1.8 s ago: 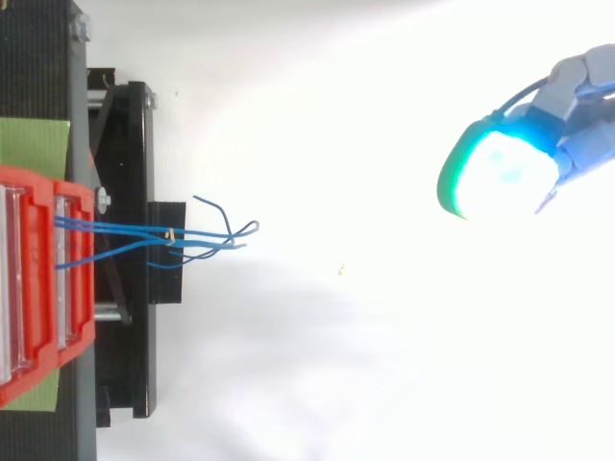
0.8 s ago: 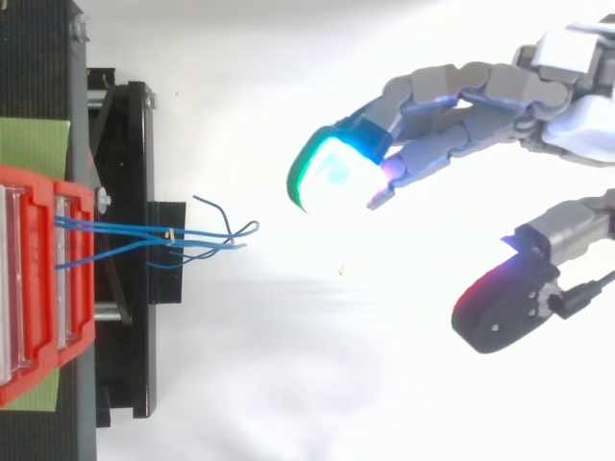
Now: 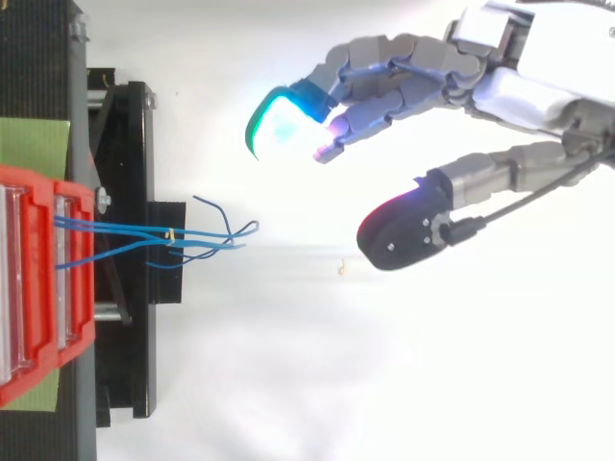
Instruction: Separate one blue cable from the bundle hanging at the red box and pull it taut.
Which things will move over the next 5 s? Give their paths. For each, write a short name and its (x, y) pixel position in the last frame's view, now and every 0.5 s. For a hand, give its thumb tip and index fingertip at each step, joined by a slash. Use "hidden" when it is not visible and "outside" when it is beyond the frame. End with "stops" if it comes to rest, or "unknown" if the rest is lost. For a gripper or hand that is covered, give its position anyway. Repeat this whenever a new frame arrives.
blue cable: (186, 231) (186, 231) (186, 231) (187, 232) (187, 233) (188, 233) (186, 239) (185, 242) (185, 242) (181, 258) (182, 264)
blue cable: (177, 241) (177, 241) (177, 241) (177, 241) (177, 242) (178, 243) (176, 249) (176, 252) (174, 252) (170, 267) (171, 273)
blue cable: (169, 242) (169, 242) (169, 242) (169, 242) (170, 243) (170, 243) (170, 248) (170, 251) (169, 250) (166, 264) (167, 269)
robot hand: (361, 250)/(263, 157) (311, 270)/(226, 189) (260, 290)/(189, 222) (222, 306)/(162, 250) (230, 309)/(175, 259) (236, 300)/(182, 253) (237, 294)/(178, 244) (222, 300)/(161, 253) (221, 312)/(149, 265) (221, 334)/(144, 283) (216, 334)/(149, 294)

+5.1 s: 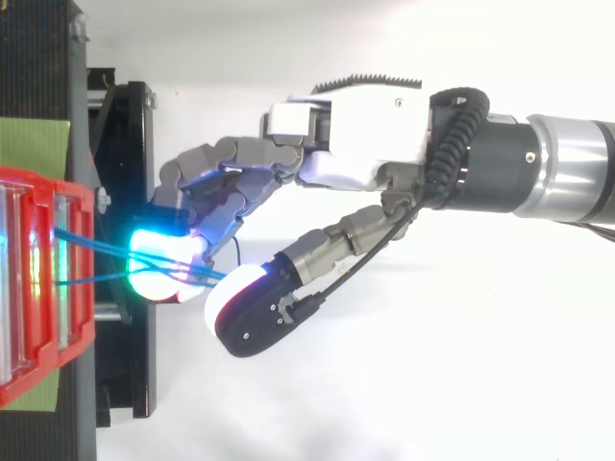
blue cable: (183, 264) (185, 279) (192, 278) (198, 271) (205, 265) (209, 257) (211, 256) (211, 261) (212, 259) (213, 252) (211, 239)
blue cable: (171, 274) (173, 287) (177, 283) (183, 275) (189, 268) (194, 260) (196, 265) (196, 269) (195, 280) (193, 289) (190, 281)
blue cable: (167, 270) (171, 284) (177, 287) (182, 284) (186, 282) (190, 277) (193, 297) (193, 306) (193, 307) (193, 308) (190, 311)
robot hand: (214, 333)/(150, 296) (213, 341)/(159, 311) (208, 328)/(179, 320) (217, 327)/(189, 318) (226, 326)/(199, 316) (229, 318)/(207, 315) (242, 342)/(209, 316) (234, 323)/(209, 321) (236, 323)/(212, 316) (242, 324)/(215, 307) (240, 298)/(216, 294)

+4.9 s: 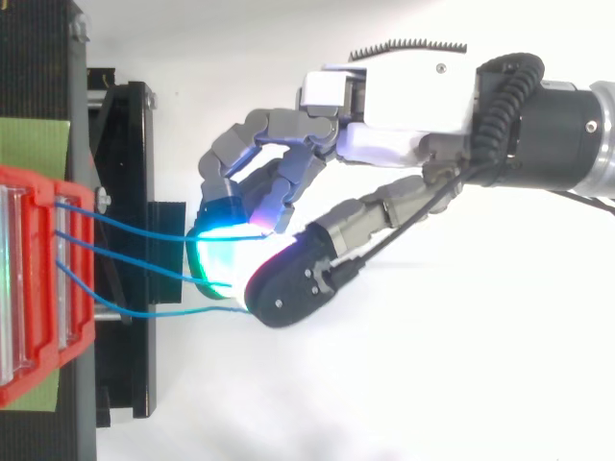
blue cable: (211, 239) (209, 236) (212, 221) (214, 206) (215, 194) (215, 197) (219, 206) (219, 214) (220, 222) (221, 235) (221, 242)
robot hand: (244, 303)/(216, 294) (224, 281)/(217, 293) (227, 255)/(223, 276) (231, 229)/(229, 259) (231, 207)/(233, 244) (220, 206)/(233, 240) (238, 241)/(237, 247) (228, 226)/(236, 250) (225, 228)/(234, 252) (229, 244)/(234, 255) (231, 253)/(234, 258)

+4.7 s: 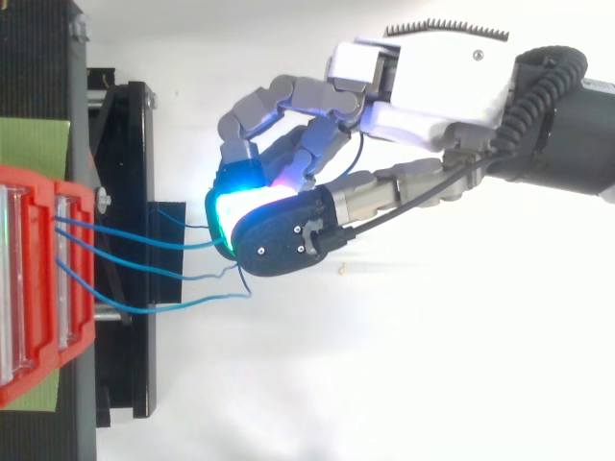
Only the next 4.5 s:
robot hand: (231, 252)/(234, 257) (231, 254)/(234, 259) (232, 256)/(235, 261) (233, 258)/(235, 262) (240, 257)/(244, 258) (241, 249)/(250, 249) stops

